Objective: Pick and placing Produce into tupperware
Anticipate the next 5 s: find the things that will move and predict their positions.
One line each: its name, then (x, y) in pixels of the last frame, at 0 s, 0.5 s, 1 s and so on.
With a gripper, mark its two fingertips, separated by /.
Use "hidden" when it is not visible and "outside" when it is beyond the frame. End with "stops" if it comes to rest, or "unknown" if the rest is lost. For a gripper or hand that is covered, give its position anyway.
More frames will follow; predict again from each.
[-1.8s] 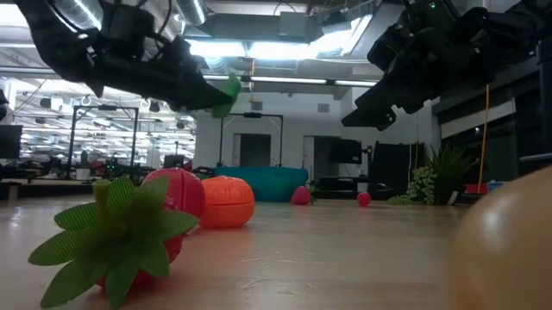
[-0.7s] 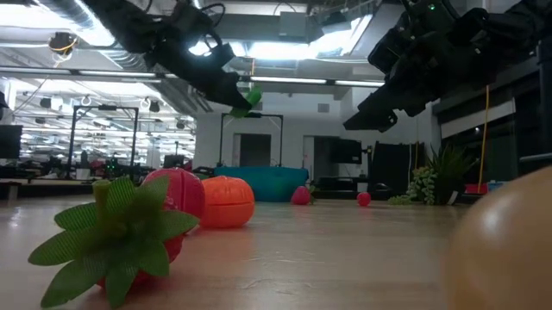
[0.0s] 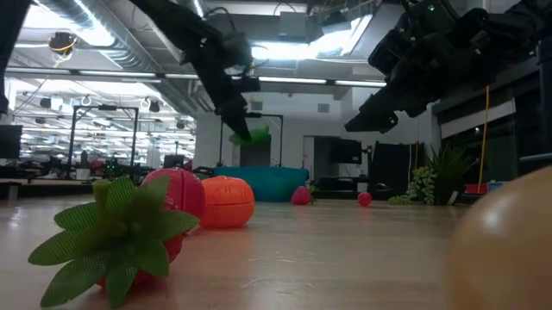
green toy pea pod: (249, 137) (252, 150) (252, 152) hidden hidden hidden hidden hidden hidden hidden hidden
robot's left gripper: (246, 139)/(248, 141) (249, 151)/(248, 153) (250, 155)/(248, 156) (247, 175)/(245, 176) (246, 178)/(243, 181) (248, 166)/(244, 170) (258, 121)/(257, 121) (235, 86)/(231, 80) (189, 78)/(186, 73) (161, 90)/(159, 85) (156, 89)/(153, 84)
robot's right gripper: (359, 112)/(345, 128) (364, 119)/(349, 135) (364, 119)/(349, 135) (364, 119)/(349, 135) (364, 119)/(349, 135) (364, 119)/(349, 135) (364, 119)/(349, 135) (362, 115)/(347, 132) (355, 105)/(341, 122) (360, 97)/(349, 109) (369, 109)/(358, 114)

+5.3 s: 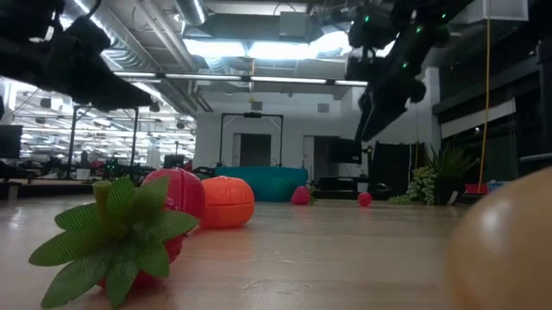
small red toy berry: (364, 199) (364, 199) (364, 199) (364, 199) (364, 199) (364, 199) (365, 199) (368, 200) (336, 164) (347, 123) (366, 117)
robot's right gripper: (363, 140)/(356, 140) (368, 167)/(360, 168) (366, 188)/(356, 187) (366, 196)/(357, 194) (363, 195)/(354, 193) (366, 207)/(357, 204) (364, 206)/(360, 205) (367, 205)/(365, 205) (334, 172)/(334, 172) (341, 127)/(341, 130) (357, 121)/(358, 124)

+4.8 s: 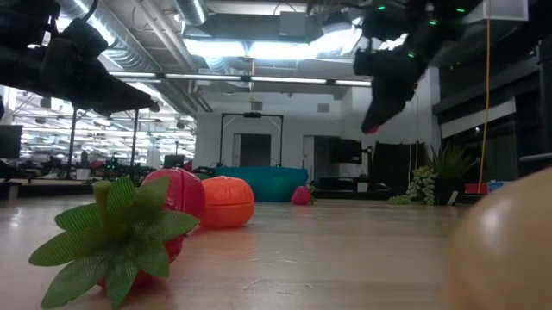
small red toy berry: (370, 127) (359, 102) (372, 94) (376, 91) (336, 82) (303, 75) (289, 92) (283, 98) (285, 104) (283, 128) (281, 143)
robot's right gripper: (362, 130)/(363, 132) (351, 101)/(351, 105) (365, 89)/(361, 95) (371, 86)/(366, 92) (330, 86)/(327, 91) (293, 70)/(293, 74) (282, 88)/(287, 90) (277, 96)/(280, 98) (280, 102)/(283, 105) (274, 133)/(277, 136) (274, 153)/(277, 155)

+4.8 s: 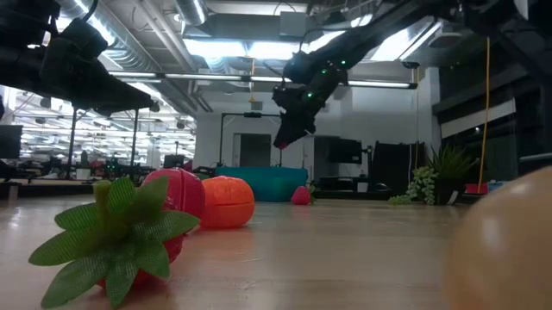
robot's right gripper: (276, 144)/(279, 146) (274, 163)/(277, 165) (274, 173)/(277, 174) (275, 173)/(278, 175) (275, 175)/(278, 177) (273, 173)/(277, 176) (269, 153)/(273, 156) (266, 114)/(269, 118) (261, 96)/(265, 102) (298, 91)/(299, 98) (311, 107)/(311, 114)

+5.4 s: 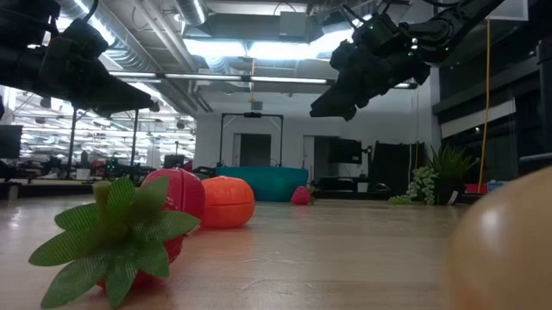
red toy strawberry: (302, 195) (302, 195) (302, 195) (302, 195) (302, 195) (307, 195) (311, 195) (315, 195) stops
robot's right gripper: (312, 107)/(310, 114) (325, 122)/(322, 127) (309, 124)/(309, 130) (302, 156)/(300, 159) (305, 181)/(301, 180) (299, 190)/(296, 189) (301, 198)/(298, 196) (291, 184)/(290, 183) (304, 165)/(309, 168) (308, 179)/(321, 182) (310, 179)/(324, 182)

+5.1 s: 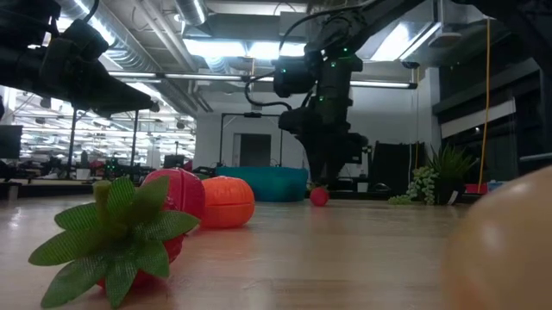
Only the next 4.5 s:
red toy strawberry: (319, 195) (319, 195) (325, 197) (326, 197) (325, 197) (328, 172) (332, 148) (334, 125) (335, 105) (337, 93)
robot's right gripper: (313, 180)/(327, 182) (310, 181)/(324, 183) (312, 198)/(325, 200) (314, 200)/(327, 202) (315, 200)/(323, 201) (314, 198)/(322, 200) (310, 164)/(317, 168) (331, 129)/(337, 133) (323, 101)/(325, 109) (331, 84)/(330, 92)

